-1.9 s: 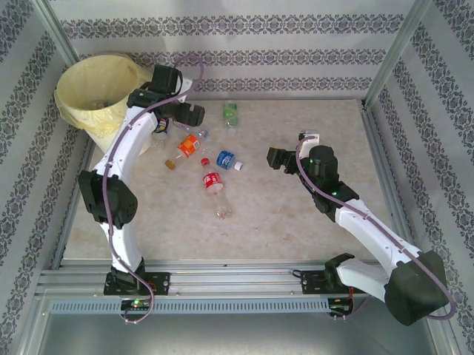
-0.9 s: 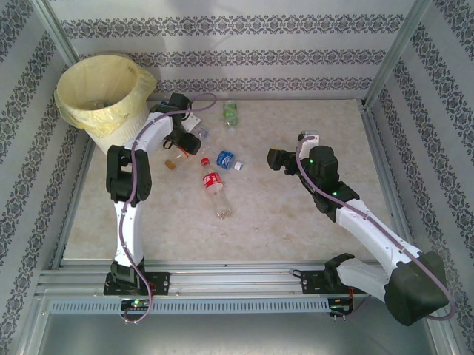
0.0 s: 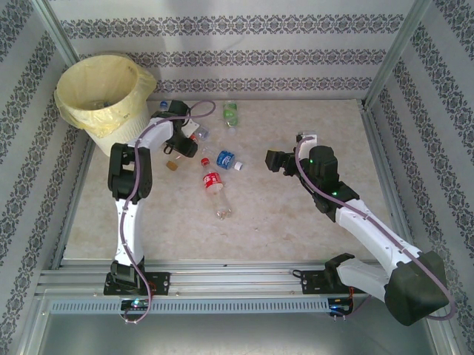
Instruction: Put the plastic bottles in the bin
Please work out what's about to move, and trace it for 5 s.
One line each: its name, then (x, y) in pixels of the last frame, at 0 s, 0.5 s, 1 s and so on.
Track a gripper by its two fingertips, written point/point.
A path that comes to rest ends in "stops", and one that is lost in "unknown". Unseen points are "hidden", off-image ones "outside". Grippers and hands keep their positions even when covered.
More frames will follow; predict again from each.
orange-label bottle: (186, 147) (184, 130) (187, 112) (178, 90) (152, 64) (136, 70) (123, 84) (112, 95) stops
robot's left gripper: (180, 147)/(190, 153) (179, 129)/(191, 134) (183, 112)/(195, 115) (178, 92)/(192, 93) (141, 59)/(158, 57) (98, 57)/(115, 51) (86, 66)/(99, 56) (87, 68)/(104, 47) (97, 68)/(116, 48) (143, 74)/(168, 61) (161, 115)/(185, 104)
robot's right gripper: (270, 150)/(293, 149) (269, 151)/(293, 149) (265, 153)/(288, 150) (255, 154)/(278, 146) (247, 149)/(270, 138) (248, 150)/(270, 139) (247, 151)/(269, 140) (247, 151)/(270, 140) (251, 150)/(276, 141) (247, 162)/(269, 154) (231, 166)/(250, 156)

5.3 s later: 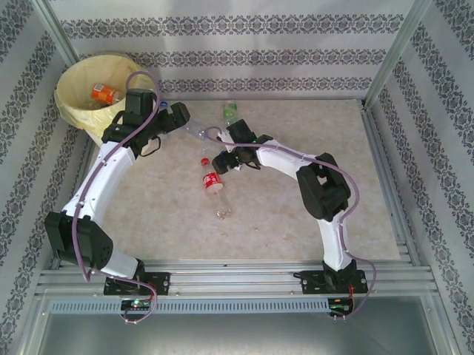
blue-label bottle with white cap: (222, 158) (224, 155) (228, 153) (232, 150) (236, 148) (237, 144) (230, 135) (207, 123) (167, 97) (120, 81) (95, 77)
robot's left gripper: (160, 124)/(184, 113) (165, 129)/(188, 118) (196, 142)/(215, 132) (224, 148)/(241, 140) (235, 145)/(244, 140) (235, 140)/(245, 135) (227, 127)/(238, 123) (204, 119)/(216, 115) (157, 83)/(171, 78) (95, 57)/(109, 49) (71, 79)/(84, 62)
robot's right gripper: (219, 165)/(238, 154) (223, 166)/(236, 160) (237, 165)/(251, 161) (233, 159)/(246, 157) (233, 160)/(246, 157) (234, 159)/(252, 154) (245, 152)/(267, 144) (256, 147)/(280, 141) (260, 144)/(285, 140) (264, 142)/(289, 140) (266, 143)/(291, 142)

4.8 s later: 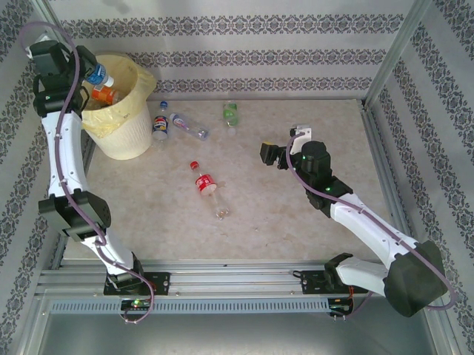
blue-label bottle with white cap: (92, 71) (100, 85) (106, 97) hidden hidden hidden (113, 101) stops
robot's left gripper: (73, 66)/(84, 54) (73, 92)/(88, 67) (84, 82)/(100, 60) (110, 87)/(126, 68) (116, 77)/(135, 62) (140, 83)/(165, 72) (157, 111)/(180, 100) (154, 123)/(177, 112) (151, 125)/(174, 113) stops
robot's right gripper: (266, 143)/(291, 141) (267, 143)/(292, 142) (267, 143)/(292, 142) (267, 144)/(291, 144) (265, 145)/(289, 145) (257, 139)/(281, 141) (237, 126)/(258, 130) (225, 127)/(239, 132) (227, 132)/(239, 137) (228, 128)/(238, 132) (229, 132)/(236, 135)

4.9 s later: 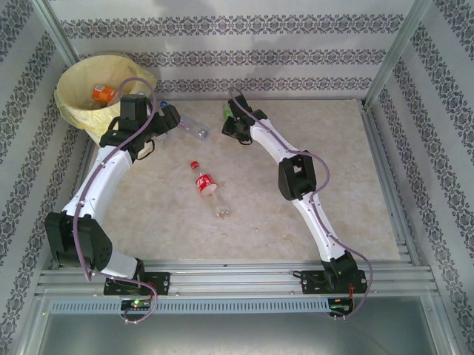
green-label bottle: (230, 115) (233, 118) (236, 128) (235, 131) (233, 133) (227, 132) (209, 119) (176, 94) (149, 76) hidden hidden
robot's left gripper: (150, 126)/(173, 115) (159, 131)/(181, 120) (206, 134)/(223, 125) (226, 136)/(240, 125) (236, 130)/(243, 123) (234, 126)/(241, 121) (209, 107)/(220, 102) (169, 84)/(184, 81) (111, 57)/(131, 53) (76, 50)/(94, 43) (84, 71)/(92, 56)
robot's right gripper: (228, 131)/(236, 135) (231, 138)/(238, 140) (237, 152)/(243, 153) (236, 157)/(242, 157) (231, 158)/(242, 159) (242, 150)/(260, 149) (259, 139)/(282, 135) (265, 135)/(290, 132) (268, 134)/(293, 132) (265, 135)/(290, 133) (263, 138)/(287, 136)

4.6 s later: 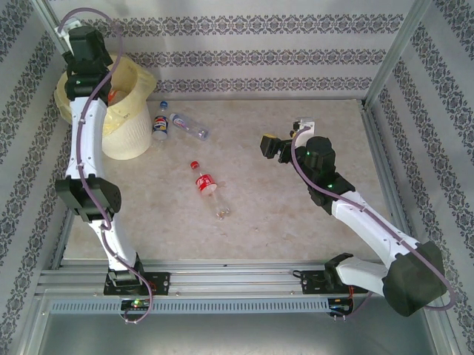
clear bottle with pale label: (190, 126) (190, 126) (190, 126) (190, 126) (190, 126) (190, 126) (190, 126) (190, 126) (191, 126) (195, 124) (203, 118)
robot's left gripper: (73, 54)/(90, 46) (87, 77)/(94, 58) (84, 76)/(90, 48) (98, 64)/(114, 39) (155, 78)/(180, 62) (186, 104)/(210, 92) (185, 129)/(205, 116) (181, 131)/(199, 119) (184, 134)/(199, 123) (192, 130)/(202, 125) (201, 124)/(211, 121)
robot's right gripper: (265, 135)/(290, 133) (262, 138)/(286, 136) (261, 138)/(284, 136) (268, 138)/(292, 138) (274, 139)/(299, 140) (280, 144)/(305, 145) (284, 149)/(310, 151) (287, 152)/(314, 154) (287, 153)/(314, 155) (287, 153)/(314, 155) (284, 151)/(310, 152)

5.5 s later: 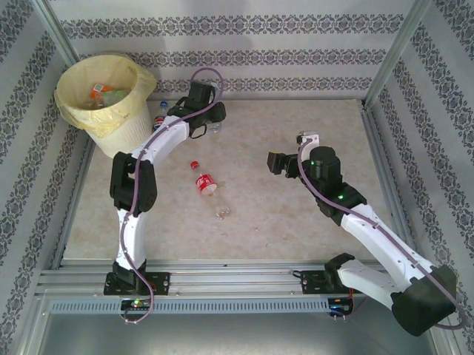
clear bottle with pale label: (213, 109) (212, 89) (163, 66) (103, 58) (88, 77) (96, 87) stops
robot's left gripper: (210, 113)/(220, 111) (207, 95)/(219, 94) (159, 66)/(173, 65) (94, 62)/(107, 58) (72, 78)/(98, 69) (78, 76)/(103, 64) (92, 84)/(114, 69) (148, 110)/(174, 97) (174, 177)/(197, 162) (194, 187)/(217, 175) (200, 192)/(220, 183)
robot's right gripper: (272, 152)/(298, 149) (266, 150)/(291, 146) (264, 145)/(290, 140) (263, 145)/(289, 140) (260, 144)/(286, 139) (259, 144)/(285, 139) (260, 144)/(285, 139) (267, 147)/(293, 145) (259, 164)/(284, 156) stops

